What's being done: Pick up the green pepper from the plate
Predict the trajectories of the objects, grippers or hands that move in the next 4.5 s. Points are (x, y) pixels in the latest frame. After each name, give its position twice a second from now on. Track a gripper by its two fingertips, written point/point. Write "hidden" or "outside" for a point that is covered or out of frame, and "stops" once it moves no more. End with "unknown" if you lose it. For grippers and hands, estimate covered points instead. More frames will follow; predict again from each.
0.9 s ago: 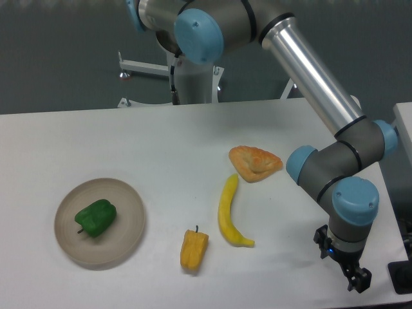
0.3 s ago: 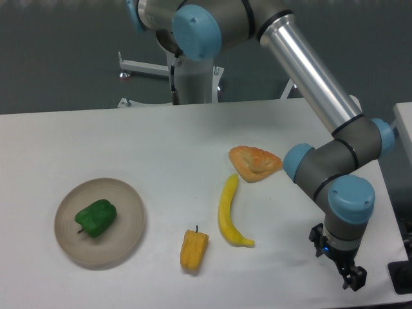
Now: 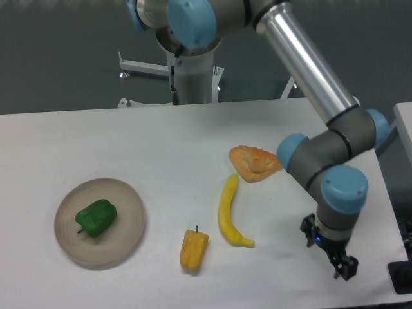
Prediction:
green pepper: (96, 218) (96, 218) (96, 218) (96, 218) (96, 218) (96, 218) (96, 218) (106, 220) (116, 222) (124, 224)
gripper: (337, 276)/(313, 247) (291, 238)/(263, 213) (221, 205)/(189, 188) (159, 202)/(126, 187) (131, 212)/(101, 194) (119, 211)/(90, 193) (115, 214)/(87, 196) (108, 215)/(91, 204) (103, 213)/(95, 208) (154, 221)/(146, 216)

